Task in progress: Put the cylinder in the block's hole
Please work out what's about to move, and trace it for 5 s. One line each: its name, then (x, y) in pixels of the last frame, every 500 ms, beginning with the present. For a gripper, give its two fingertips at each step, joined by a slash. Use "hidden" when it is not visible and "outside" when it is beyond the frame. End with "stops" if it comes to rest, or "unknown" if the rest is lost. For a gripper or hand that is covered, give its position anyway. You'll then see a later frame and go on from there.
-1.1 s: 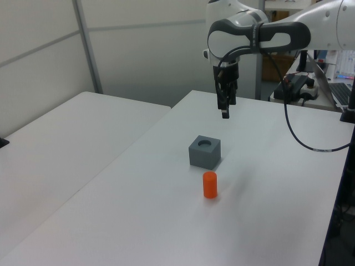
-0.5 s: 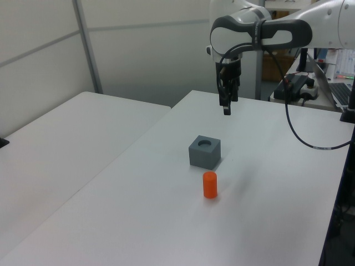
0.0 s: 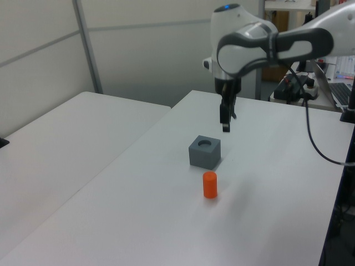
orange cylinder: (210, 185) (210, 185) (208, 183) (205, 179) (202, 143) (200, 134) (204, 135) (212, 139) stops
gray block with a round hole: (205, 152) (205, 152) (205, 152) (205, 152) (205, 152) (205, 152) (206, 152) (212, 155) stops
gripper: (231, 116)/(226, 130) (217, 154)/(216, 171) (208, 172)/(208, 189) (206, 175)/(205, 185) (201, 130)/(196, 138) (201, 126)/(196, 133) (207, 127)/(202, 134) (214, 130)/(208, 139) (222, 104)/(213, 117) (224, 98)/(215, 111) (224, 98)/(215, 111)

